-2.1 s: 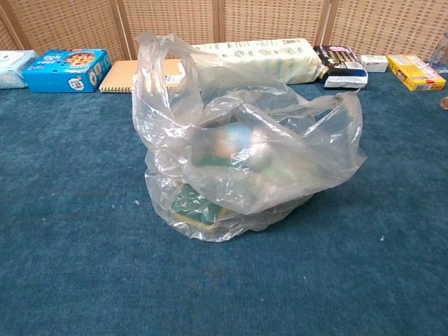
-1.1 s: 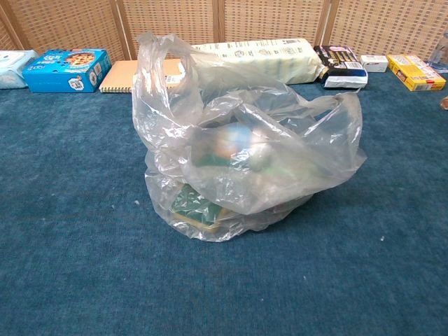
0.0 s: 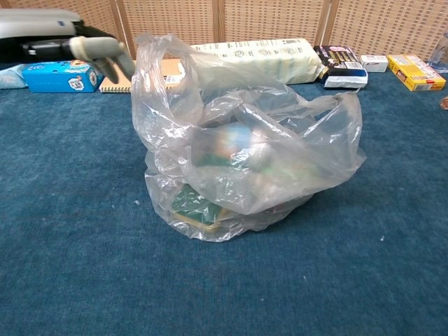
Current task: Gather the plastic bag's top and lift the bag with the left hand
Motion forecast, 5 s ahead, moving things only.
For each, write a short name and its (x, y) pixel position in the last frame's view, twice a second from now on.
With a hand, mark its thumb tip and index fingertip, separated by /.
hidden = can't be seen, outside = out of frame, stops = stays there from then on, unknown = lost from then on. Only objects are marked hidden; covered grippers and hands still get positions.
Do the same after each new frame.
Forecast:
filled clear plastic bag: (239, 150) (241, 150) (242, 145) (243, 144) (245, 145) (244, 143) (238, 122) (227, 104) (231, 102) (229, 104) (227, 109)
left robot hand: (123, 48)/(135, 78) (188, 42)/(196, 78) (183, 0)/(239, 43) (188, 0)/(251, 7) (203, 0)/(270, 28) (199, 0)/(258, 0) (143, 0)/(196, 0) outside outside outside outside

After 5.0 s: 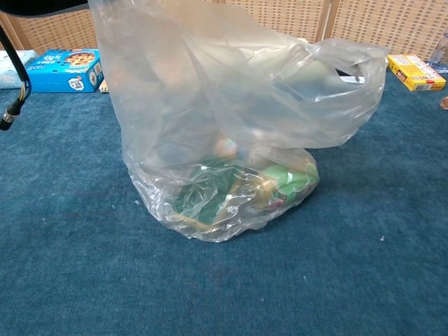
filled clear plastic bag: (227, 109) (230, 114) (231, 116) (232, 118) (232, 116) (230, 111) (234, 117) (234, 117) (233, 115) (231, 110) (229, 102)
right robot hand: outside (415, 102)/(412, 18) (377, 104)/(371, 24) (344, 103)/(337, 24) (341, 87)/(339, 11) (356, 56)/(356, 0) (353, 96)/(352, 17) (347, 108)/(344, 15) (322, 102)/(322, 16) (306, 59)/(314, 6) outside

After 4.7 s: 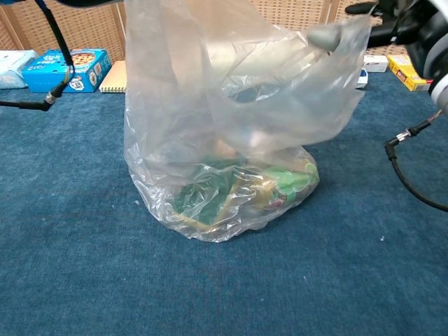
filled clear plastic bag: (230, 108) (229, 99) (228, 97) (230, 98) (231, 99) (236, 99) (237, 100) (236, 102) stops

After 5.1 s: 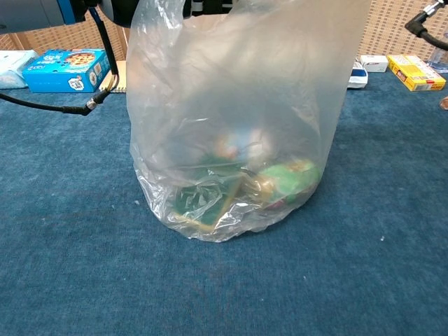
filled clear plastic bag: (234, 104) (235, 104) (237, 104) (236, 104) (239, 105) (242, 107) (245, 108) (247, 109) (242, 110) (233, 108) (225, 106)
left robot hand: (209, 0)/(280, 0) (214, 0)/(283, 0) (214, 0)/(286, 0) (213, 0)/(286, 0) (236, 0)/(306, 0) (255, 0)/(324, 0) (273, 0)/(341, 0) (286, 0)/(354, 0) (279, 0)/(346, 0) (259, 0)/(327, 0) (239, 0)/(307, 0)

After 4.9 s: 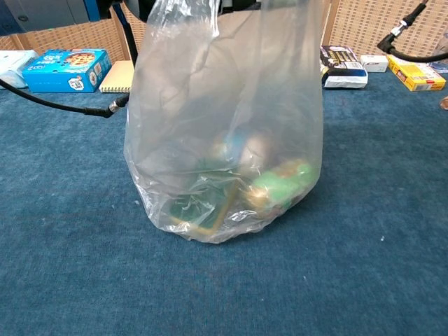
filled clear plastic bag: (225, 105) (225, 107) (225, 108) (228, 108) (234, 107) (239, 106) (230, 106) (224, 106) (219, 110) stops
left robot hand: (238, 0)/(307, 0) (240, 0)/(309, 0) (238, 0)/(305, 0) (246, 0)/(312, 0) (264, 0)/(331, 0) (274, 0)/(341, 0) (244, 0)/(311, 0) (222, 0)/(290, 0) (198, 0)/(264, 0) (190, 0)/(255, 0) (196, 0)/(261, 0)

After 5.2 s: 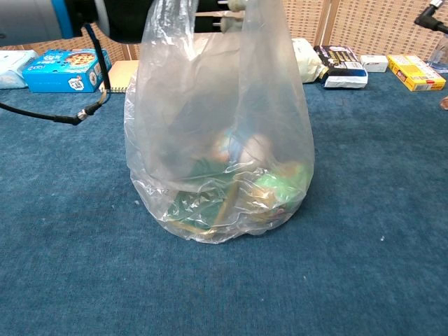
filled clear plastic bag: (219, 113) (226, 112) (229, 112) (232, 112) (217, 115) (214, 111) (211, 107) (202, 102) (202, 97) (204, 90) (188, 56)
left robot hand: (203, 0)/(270, 0) (238, 0)/(305, 0) (250, 0)/(314, 0) (262, 0)/(322, 0) (242, 0)/(255, 0) (231, 0)/(242, 0) outside outside outside outside outside

